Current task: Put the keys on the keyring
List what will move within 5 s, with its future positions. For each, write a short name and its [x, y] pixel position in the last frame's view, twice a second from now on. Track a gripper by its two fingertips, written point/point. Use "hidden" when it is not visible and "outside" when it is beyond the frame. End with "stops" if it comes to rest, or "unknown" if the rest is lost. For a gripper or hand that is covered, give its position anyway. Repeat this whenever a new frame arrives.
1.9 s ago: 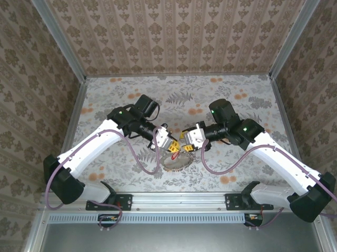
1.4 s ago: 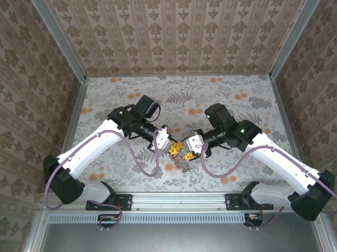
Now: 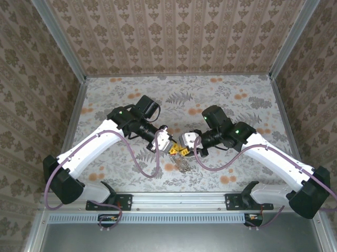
metal keyring plate with small rings: [181, 162] [179, 158] [177, 154] [177, 150] [177, 149] [176, 147] [176, 146] [176, 147] [175, 148] [177, 148] [178, 148]
key with red tag: [173, 155] [173, 151] [173, 147] [173, 143] stops
robot's left gripper: [178, 152]/[177, 152] [174, 151]/[174, 151] [173, 146]/[173, 146] [166, 136]/[165, 144] [173, 131]/[173, 142] [176, 138]/[175, 148] [177, 143]/[175, 152] [175, 141]/[173, 148] [174, 144]/[172, 150] [176, 145]/[175, 149] [173, 146]/[173, 146]
robot's right gripper: [180, 153]/[179, 151] [180, 151]/[180, 151] [178, 145]/[178, 145] [179, 139]/[179, 139] [179, 139]/[179, 139] [178, 138]/[178, 137] [177, 136]/[177, 136] [177, 136]/[177, 136] stops

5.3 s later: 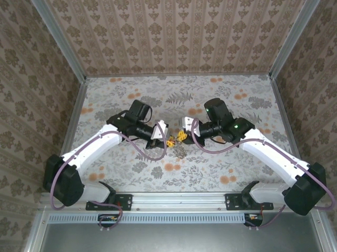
metal keyring plate with small rings: [180, 149] [175, 148] [170, 148] [169, 148] [171, 148] [170, 149] [164, 141] [174, 104] [165, 107] [178, 109] [206, 102]
robot's left gripper: [174, 145]/[174, 145] [169, 144]/[169, 145] [167, 139]/[167, 140] [167, 139]/[166, 139] [165, 137]/[165, 138] [165, 137]/[165, 137] [158, 123]/[158, 124] [162, 84]/[162, 84] [165, 82]/[165, 82] [175, 92]/[175, 92] [197, 91]/[197, 91]
robot's right gripper: [178, 139]/[178, 139] [177, 141]/[177, 141] [174, 140]/[174, 140] [173, 139]/[173, 139] [173, 140]/[173, 140] [172, 140]/[172, 139] [183, 133]/[185, 127] [193, 125]/[207, 111] [203, 117]/[221, 105] [209, 114]/[229, 105] [224, 114]/[246, 110]

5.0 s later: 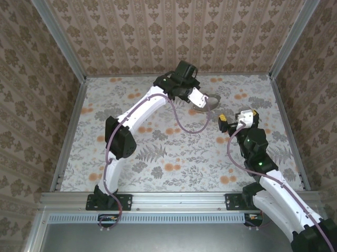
metal keyring plate with small rings: [206, 102] [212, 118] [215, 131] [217, 141] [208, 144] [193, 143] [181, 142] stops
robot's left gripper: [197, 91]/[197, 91] [210, 103]/[210, 103] [214, 121]/[214, 121] [211, 133]/[211, 134] [199, 132]/[199, 132] [169, 135]/[168, 135] [154, 135]/[153, 137] [135, 123]/[139, 136] [112, 114]/[129, 119] [108, 118]/[125, 120] [105, 118]/[123, 120]
robot's right gripper: [223, 114]/[245, 110] [228, 112]/[250, 109] [246, 107]/[266, 113] [248, 109]/[267, 116] [244, 110]/[263, 117] [241, 108]/[260, 115] [248, 107]/[266, 115] [253, 106]/[273, 113] [237, 112]/[258, 113] [224, 121]/[243, 120] [226, 116]/[244, 116]

